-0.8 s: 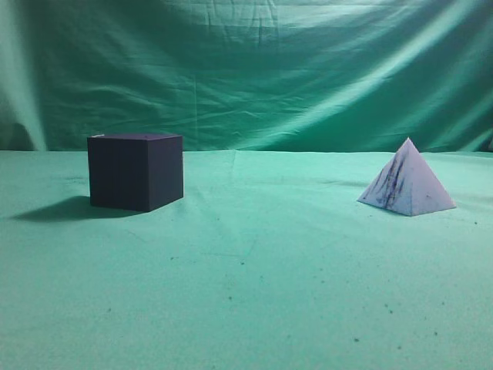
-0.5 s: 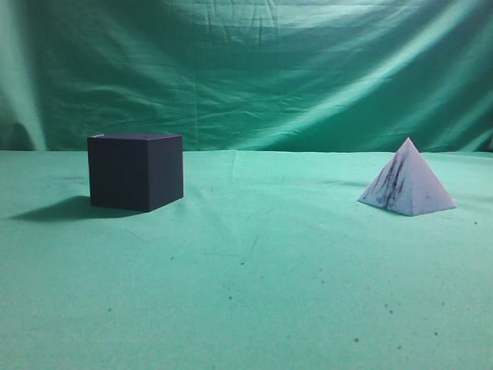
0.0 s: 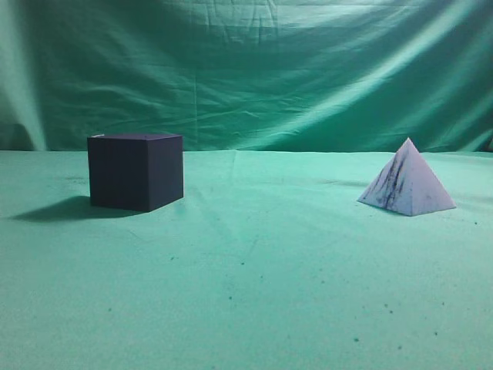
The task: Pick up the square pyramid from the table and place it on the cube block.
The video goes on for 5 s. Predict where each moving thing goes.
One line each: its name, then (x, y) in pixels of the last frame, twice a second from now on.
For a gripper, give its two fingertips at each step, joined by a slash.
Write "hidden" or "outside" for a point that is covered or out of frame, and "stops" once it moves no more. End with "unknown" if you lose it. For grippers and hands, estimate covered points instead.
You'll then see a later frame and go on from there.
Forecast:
white marbled square pyramid: (408, 182) (408, 182) (408, 182) (408, 182) (408, 182) (408, 182) (394, 181) (360, 101) (278, 64) (140, 92) (133, 106)
black robot gripper: outside outside outside outside (389, 86)/(475, 86) (371, 186)/(447, 175) (378, 207)/(429, 194) (344, 121)/(394, 112) (259, 82)/(312, 76) (117, 112)/(176, 109) (99, 122)/(175, 118)

